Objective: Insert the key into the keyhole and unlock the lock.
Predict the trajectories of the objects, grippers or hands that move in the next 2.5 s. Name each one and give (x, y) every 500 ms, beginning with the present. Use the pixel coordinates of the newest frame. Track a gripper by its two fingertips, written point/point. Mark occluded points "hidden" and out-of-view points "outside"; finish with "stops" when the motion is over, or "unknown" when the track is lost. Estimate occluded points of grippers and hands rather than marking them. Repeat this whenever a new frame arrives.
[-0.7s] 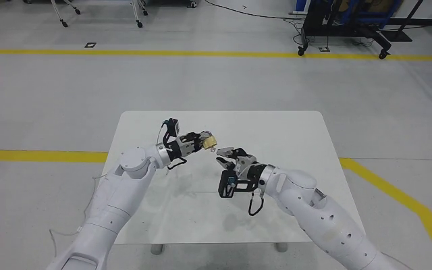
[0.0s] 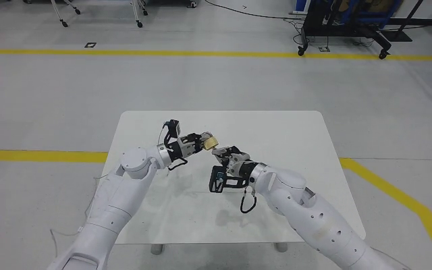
brass padlock: (210, 142) (212, 140) (214, 141) (213, 144) (221, 166) (219, 171)
small silver key: (215, 149) (218, 146) (221, 148) (220, 151) (225, 174) (220, 179)
robot's left gripper: (213, 135)/(213, 135) (214, 135)/(214, 135) (213, 135)/(213, 135) (212, 137)/(212, 137) (220, 161)/(221, 161) (205, 165)/(227, 159)
robot's right gripper: (214, 151)/(214, 150) (217, 146)/(218, 146) (222, 146)/(223, 146) (233, 157)/(250, 129) (254, 163)/(281, 124) (254, 163)/(281, 124)

